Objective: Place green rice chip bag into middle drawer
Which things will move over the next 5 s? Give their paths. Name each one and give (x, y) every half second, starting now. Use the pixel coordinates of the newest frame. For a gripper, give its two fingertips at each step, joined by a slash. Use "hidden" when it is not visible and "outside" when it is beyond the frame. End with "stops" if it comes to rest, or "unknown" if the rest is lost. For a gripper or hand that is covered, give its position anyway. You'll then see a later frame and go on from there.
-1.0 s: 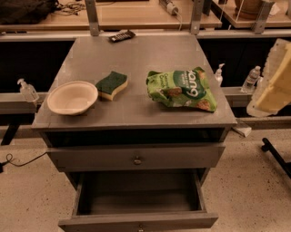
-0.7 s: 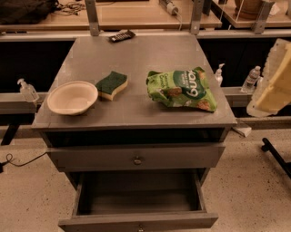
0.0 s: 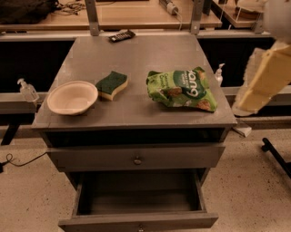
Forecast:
green rice chip bag: (181, 89) (181, 89) (181, 89) (181, 89) (181, 89) (181, 90) (183, 88) (184, 86) (186, 88) (181, 109) (174, 135)
robot gripper: (240, 112)/(239, 5) (215, 114)/(210, 30) (196, 115)/(190, 55) (194, 114)/(188, 56) (188, 111)/(183, 60) (184, 101)/(183, 71) (184, 96)/(184, 74) (187, 93)/(186, 72) (190, 96)/(189, 73) (184, 117)/(183, 92) (177, 144)/(174, 120)

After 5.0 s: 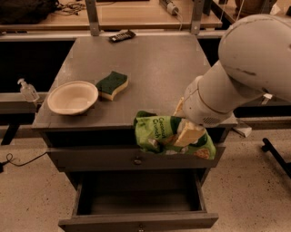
green rice chip bag: (174, 135) (170, 150) (167, 165) (164, 177) (164, 183) (165, 185) (167, 187) (168, 189) (169, 191) (170, 193) (167, 194)
robot gripper: (177, 144)/(174, 120) (173, 160)/(171, 136) (169, 177)/(168, 153) (165, 190)/(167, 165) (165, 196)/(168, 172) (166, 198)/(169, 174) (169, 200)/(171, 177) (170, 202)/(173, 180) (171, 203)/(174, 183) (172, 204)/(175, 184) (172, 207)/(176, 181)

